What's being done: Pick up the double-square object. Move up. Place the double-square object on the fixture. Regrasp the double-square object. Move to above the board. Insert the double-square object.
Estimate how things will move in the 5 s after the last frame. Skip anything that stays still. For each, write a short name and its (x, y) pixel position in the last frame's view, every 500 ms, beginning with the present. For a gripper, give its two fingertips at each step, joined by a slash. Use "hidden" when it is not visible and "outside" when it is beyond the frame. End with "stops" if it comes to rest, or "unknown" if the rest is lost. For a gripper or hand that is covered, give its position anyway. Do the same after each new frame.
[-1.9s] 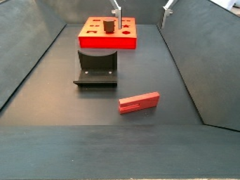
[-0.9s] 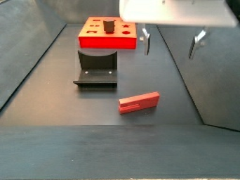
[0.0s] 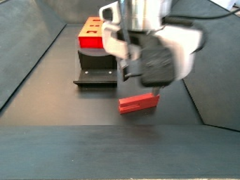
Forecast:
red double-square peg: (139, 103) (139, 103) (138, 102) (138, 101) (137, 92) (137, 82) (139, 64) (140, 41) (129, 25) (115, 17) (104, 11)
gripper: (126, 81)/(153, 94) (127, 94)/(148, 111) (133, 99)/(142, 107) (133, 98)/(142, 106) (132, 94)/(142, 102) (133, 82)/(144, 90) (134, 66)/(146, 74) (137, 44)/(151, 51) (121, 26)/(135, 30) (107, 15)/(121, 17) (98, 15)/(113, 15)

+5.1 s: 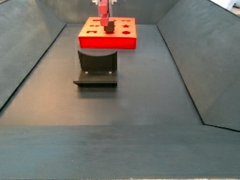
red double-square peg: (104, 11) (97, 15) (96, 21) (96, 32) (97, 43) (97, 57) (96, 63) stops
gripper: (98, 15)/(113, 15) (89, 18)/(104, 19) (89, 16)/(103, 17) (89, 16)/(103, 17) (91, 37)/(104, 37) (91, 58)/(103, 58) (86, 61)/(108, 61) (80, 48)/(108, 48) (77, 28)/(108, 28) (79, 5)/(109, 3) (78, 7)/(109, 4)

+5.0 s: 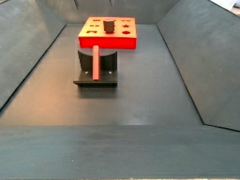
red double-square peg: (96, 63) (96, 63) (96, 63) (96, 63) (96, 63) (96, 63) (96, 63) (96, 56) (95, 50) (91, 31) (85, 11)
gripper: (78, 7)/(109, 4) (78, 8)/(110, 4) (78, 8)/(111, 4) (78, 6)/(112, 4) (77, 4)/(111, 3) (82, 24)/(113, 21) (85, 45)/(114, 43) (86, 60)/(113, 58) (91, 54)/(103, 53) (85, 31)/(99, 30) (78, 4)/(93, 3)

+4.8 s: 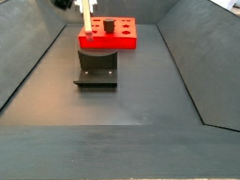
red double-square peg: (87, 18) (81, 1) hidden hidden hidden hidden hidden hidden hidden hidden hidden
gripper: (81, 15)/(95, 14) outside outside outside outside outside outside outside outside outside outside

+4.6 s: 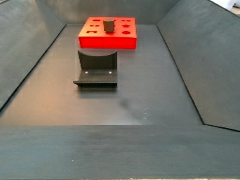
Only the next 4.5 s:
red double-square peg: hidden hidden hidden (100, 1) (97, 7) (96, 11) (95, 11) (91, 12) (92, 15) (93, 19)
gripper: outside outside outside outside (95, 3)/(98, 6) (96, 6)/(96, 9) (96, 7)/(94, 10) (92, 7)/(90, 10) (97, 8)/(95, 11) (95, 14)/(93, 17)

